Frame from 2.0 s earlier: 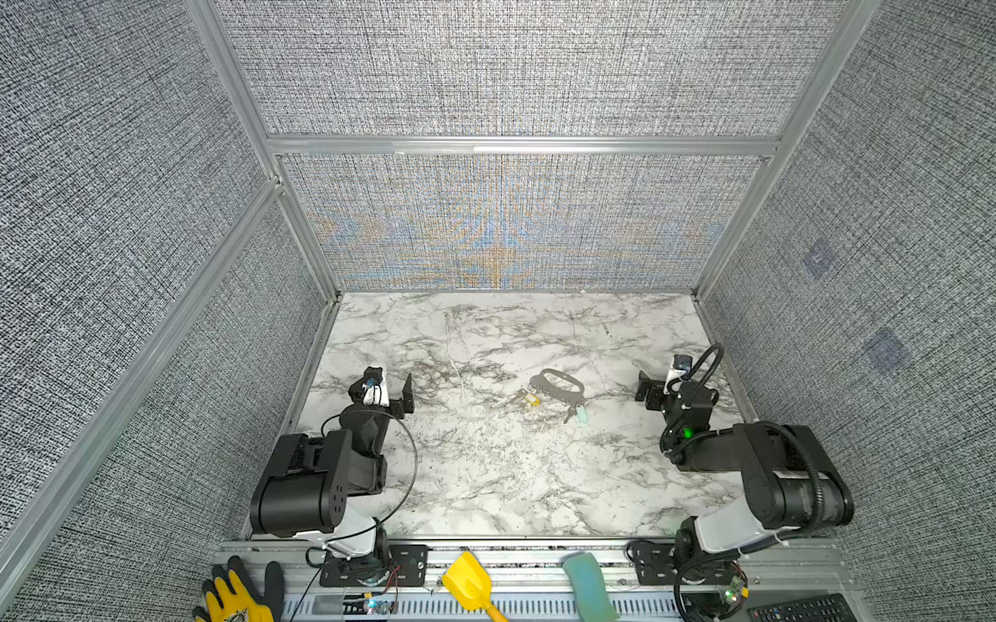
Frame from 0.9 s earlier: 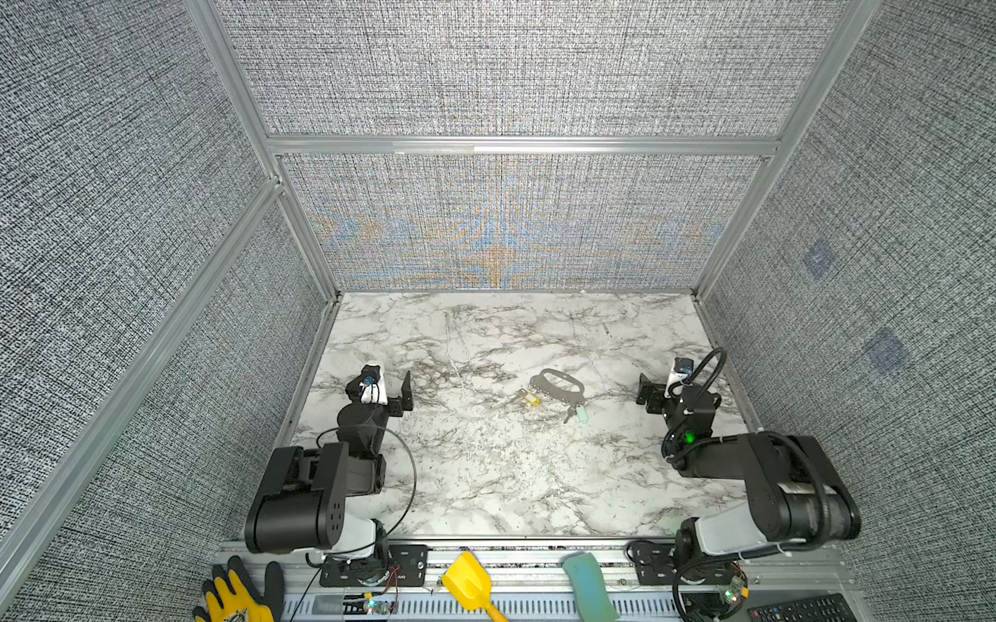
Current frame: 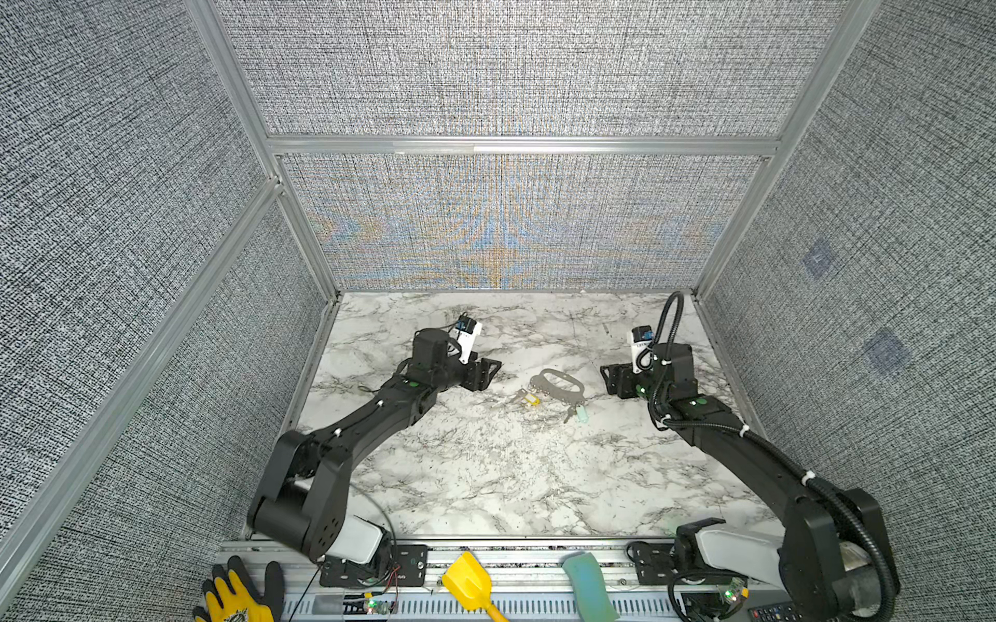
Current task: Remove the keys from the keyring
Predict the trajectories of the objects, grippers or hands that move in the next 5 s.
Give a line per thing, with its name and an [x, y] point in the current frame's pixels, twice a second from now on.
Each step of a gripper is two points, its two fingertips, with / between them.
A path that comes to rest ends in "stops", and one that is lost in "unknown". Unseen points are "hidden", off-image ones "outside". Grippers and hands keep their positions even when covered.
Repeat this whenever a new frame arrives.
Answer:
left gripper: [501, 362]/[490, 379] [521, 368]/[520, 382] [529, 370]/[533, 384] [532, 370]/[535, 383] [534, 373]/[535, 387] [532, 380]/[532, 390] stops
right gripper: [601, 367]/[607, 389] [598, 376]/[602, 392] [598, 381]/[602, 397] [601, 384]/[604, 398] [602, 386]/[605, 400] stops

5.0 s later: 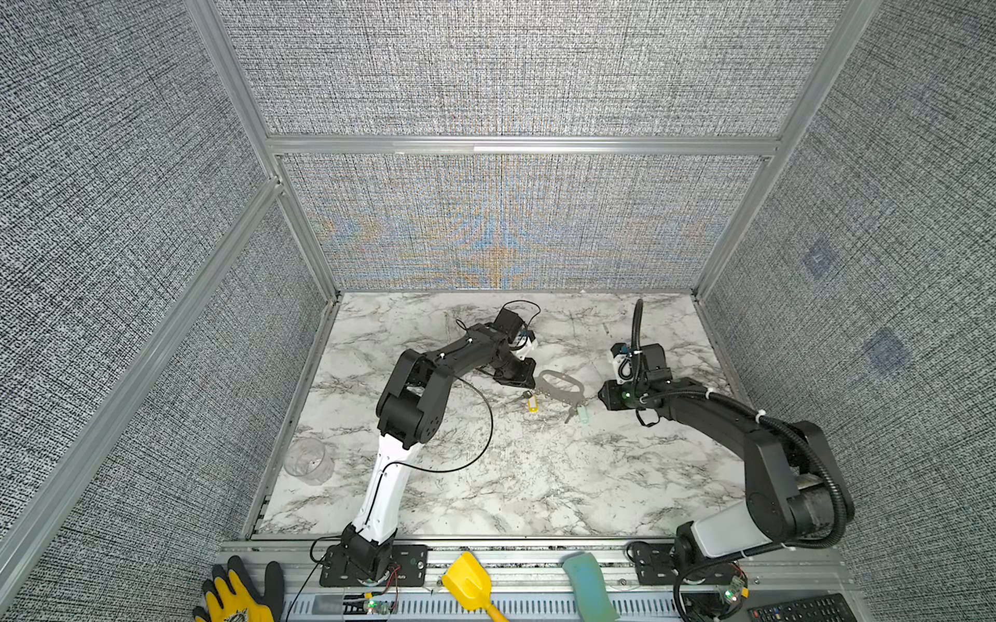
flat metal keyring holder: [559, 387] [559, 387] [559, 387] [558, 387] [554, 387] [548, 377] [559, 364] [582, 344] stops
key with yellow tag: [531, 404] [531, 404] [531, 404] [535, 396] [543, 381] [557, 370] [562, 356] [568, 365] [568, 373] [570, 379] [572, 381]
key with green tag: [577, 414] [577, 414] [577, 414] [577, 413] [574, 412] [558, 401] [554, 398] [574, 398] [565, 392] [565, 402] [570, 406]
left gripper: [534, 383]/[535, 389] [534, 383]/[535, 389] [534, 384]/[535, 389] [538, 378]/[537, 382] [545, 365]/[543, 369] [558, 352]/[556, 357] [568, 339]/[566, 344] [574, 347]/[573, 351] [577, 356]/[576, 361] stops
right gripper: [598, 392]/[601, 400] [598, 392]/[601, 400] [598, 392]/[601, 400] [596, 382]/[602, 392] [595, 367]/[602, 379] [599, 356]/[591, 364] [598, 348]/[591, 359] [593, 351]/[588, 364] [590, 358]/[585, 367] [585, 362]/[582, 369] [582, 364]/[580, 370]

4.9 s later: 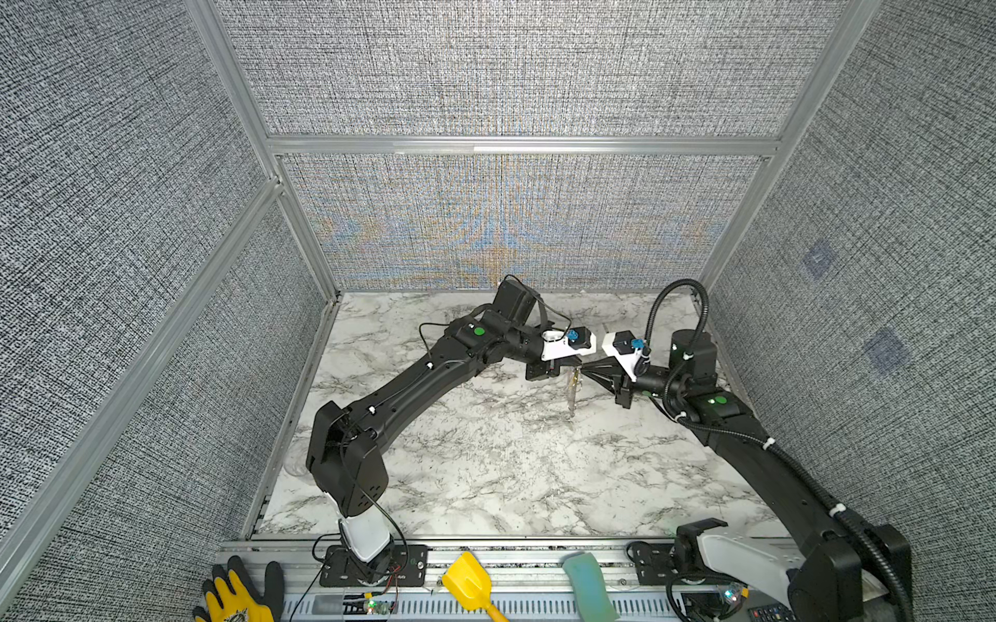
flat metal keyring holder: [585, 345] [582, 351] [566, 384] [567, 384] [567, 384] [566, 384] [567, 389] [567, 391] [570, 382] [575, 373] [580, 367]
left gripper: [582, 361]/[580, 365] [579, 358]/[576, 368] [560, 361]/[559, 367] [561, 360]/[563, 370] [564, 359]/[566, 370] [568, 361]/[569, 368] [570, 366]/[570, 369] [571, 373]/[571, 377] stops

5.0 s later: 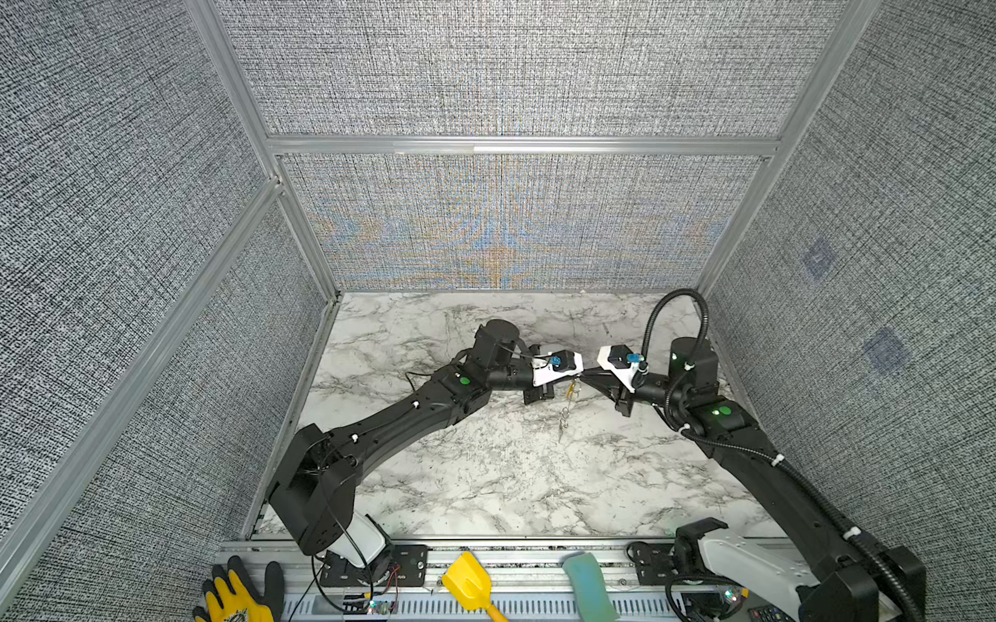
flat metal keyring holder: [580, 367] [579, 370] [568, 390] [563, 395] [561, 394] [563, 395] [572, 375] stops
left gripper: [579, 372]/[579, 376] [577, 370]/[577, 378] [559, 359]/[562, 372] [564, 363]/[566, 373] [567, 365]/[569, 373] [572, 369]/[572, 373] stops

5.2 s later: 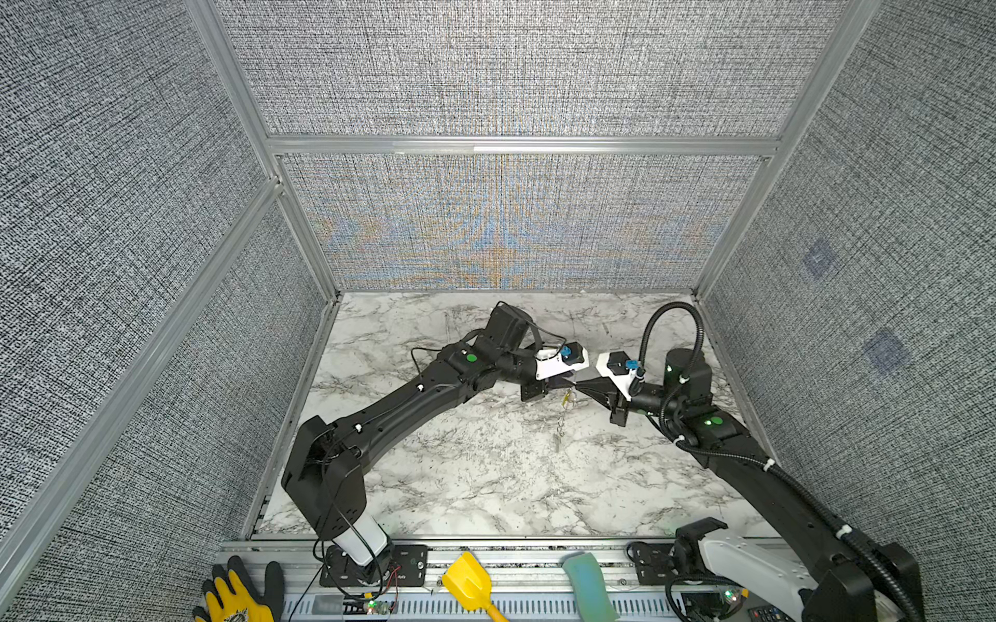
flat metal keyring holder: [576, 373] [563, 401] [563, 396] [565, 393] [564, 395] [556, 399] [551, 403] [551, 402] [555, 398] [558, 393] [560, 391]
key with green tag: [565, 412] [557, 420] [559, 418] [558, 417] [559, 418] [550, 420] [545, 427] [548, 426] stops
left gripper: [576, 372]/[574, 383] [556, 367]/[560, 381] [553, 368]/[559, 382] [552, 367]/[559, 380] [555, 367]/[561, 380] [554, 371]/[558, 384] [553, 378]/[556, 386] [555, 382]/[556, 386] stops

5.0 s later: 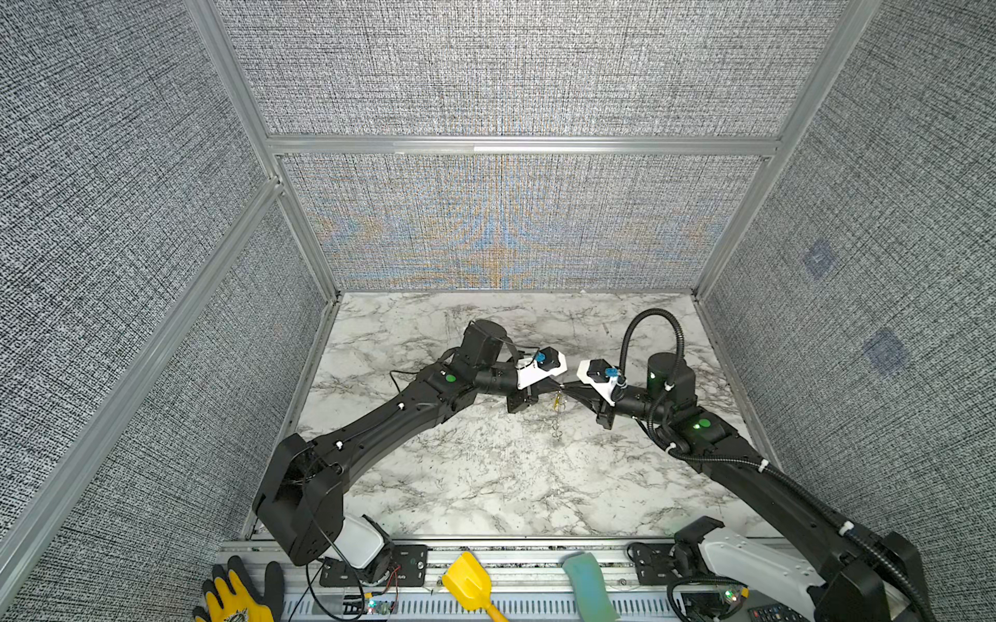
key with yellow tag: [557, 403] [557, 403] [556, 397] [555, 393] [554, 389] [555, 386] [556, 384] stops
right gripper: [563, 383]/[562, 389] [560, 385]/[560, 388] [559, 382]/[559, 385] [560, 378]/[560, 382] [561, 375]/[561, 378] [562, 372]/[562, 375] stops

